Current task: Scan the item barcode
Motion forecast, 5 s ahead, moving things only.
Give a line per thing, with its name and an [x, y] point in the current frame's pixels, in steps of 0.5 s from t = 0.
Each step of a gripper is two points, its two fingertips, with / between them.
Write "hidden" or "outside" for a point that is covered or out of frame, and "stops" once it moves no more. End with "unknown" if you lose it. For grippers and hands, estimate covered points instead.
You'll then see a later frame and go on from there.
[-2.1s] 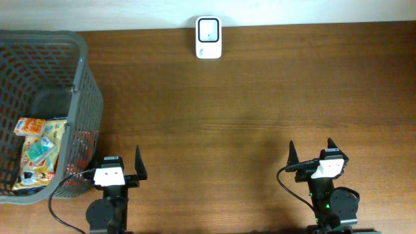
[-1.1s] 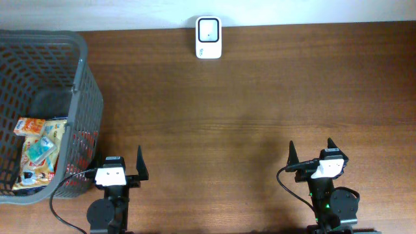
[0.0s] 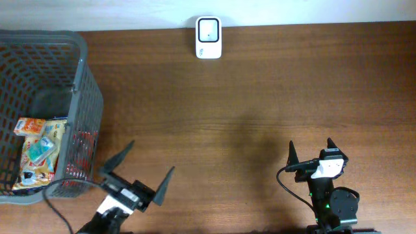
teal tissue pack: [40, 150] hidden [40, 150] hidden hidden hidden [220, 96] [229, 120] stops
orange tissue pack: [30, 127] hidden [30, 127] hidden hidden [32, 122] [32, 122] [32, 122] [32, 122] [32, 113] [69, 105]
robot's left gripper: [137, 141]/[173, 166] [101, 88]/[147, 106] outside/[3, 49] [14, 142]/[46, 120] [51, 144]/[52, 143] [60, 56]/[60, 56] [222, 112]/[234, 117] [87, 61]/[130, 56] [15, 130]/[37, 102] [30, 133]/[43, 118] [33, 76]/[34, 75]

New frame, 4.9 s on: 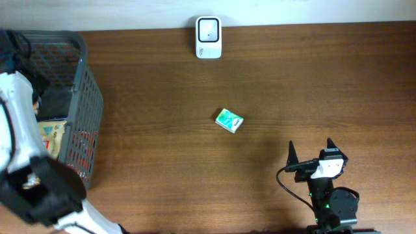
teal tissue pack: [229, 120] [229, 120] [242, 104] [241, 98] stops
orange tissue pack: [32, 104] [213, 111] [233, 118] hidden [216, 98] stops
yellow snack bag: [40, 155] [40, 155] [40, 155] [40, 155] [40, 155] [40, 155] [40, 149] [63, 74] [176, 101] [177, 125] [177, 125]
robot's left gripper: [31, 108]/[32, 108] [212, 100]/[213, 100] [234, 117]/[235, 117] [210, 87]/[240, 91] outside/[28, 55] [30, 151]/[57, 132] [58, 145]/[58, 145] [33, 64]/[33, 64] [170, 85]/[170, 85] [155, 74]/[181, 73] outside/[20, 106]

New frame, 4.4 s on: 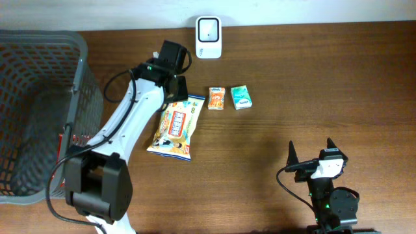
red Hacks candy bag: [73, 160] [72, 160] [71, 160] [43, 125] [96, 92] [202, 112] [215, 129] stops
robot's left gripper: [163, 96]/[180, 94] outside/[11, 97] [53, 160]/[75, 144] [73, 152]/[73, 152] [66, 37]/[66, 37] [220, 111]/[220, 111] [192, 87]/[225, 102] [138, 125]/[176, 122] stops
robot's right gripper: [292, 142]/[326, 139] [292, 142]/[326, 139] [292, 142]/[326, 139] [292, 142]/[326, 139] [292, 142]/[326, 139] [292, 142]/[326, 139] [292, 142]/[326, 139] [291, 142]/[326, 139] [273, 150]/[309, 126] [251, 90]/[274, 92] [241, 93]/[256, 93]

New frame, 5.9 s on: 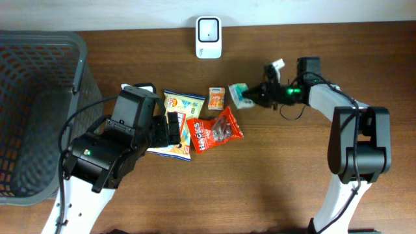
teal tissue pack: [241, 96] hidden hidden [241, 104] [251, 110] hidden hidden [383, 75] hidden hidden hidden
robot's right gripper: [245, 96]/[245, 96] [248, 108]/[268, 103] [250, 113]/[257, 110] [242, 99]/[242, 99] [250, 105]/[263, 108] [246, 49]/[246, 49] [210, 23]/[210, 23] [387, 65]/[387, 65] [379, 82]/[396, 104] [210, 99]/[232, 94] [219, 99]/[227, 98]

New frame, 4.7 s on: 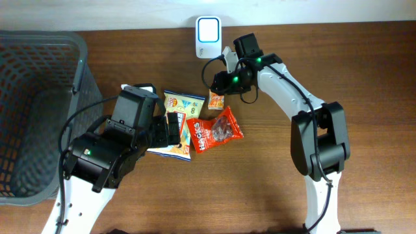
orange tissue pack: [216, 98] [229, 101] [234, 106] [237, 105] [237, 105] [239, 99] [267, 100] [266, 99] [245, 97] [224, 96] [226, 75]
robot's right gripper: [212, 89]/[224, 88] [236, 87]/[248, 86] [228, 99]/[231, 99] [231, 96]/[241, 97] [235, 102]/[235, 102] [239, 97]/[243, 99] [272, 95]/[279, 98] [240, 90]/[240, 90] [249, 93]/[254, 99] [225, 93]/[233, 94] [230, 79]/[230, 79]

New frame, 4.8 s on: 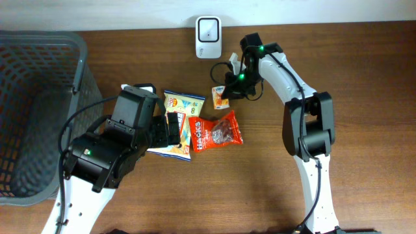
orange tissue pack: [220, 98] [234, 41] hidden hidden [415, 107] stops
red Hacks candy bag: [215, 132] [215, 132] [215, 132] [215, 132] [215, 133] [234, 130] [265, 119] [260, 117] [249, 108] [244, 103] [240, 105]
robot's right gripper: [225, 97]/[225, 97] [238, 42]/[239, 42] [239, 23]/[240, 23] [407, 92]/outside [235, 114]/[255, 113] [244, 122]/[244, 122] [279, 114]/[279, 114] [260, 92]/[260, 93] [240, 101]/[242, 101] [251, 112]/[264, 110] [247, 108]/[262, 108]

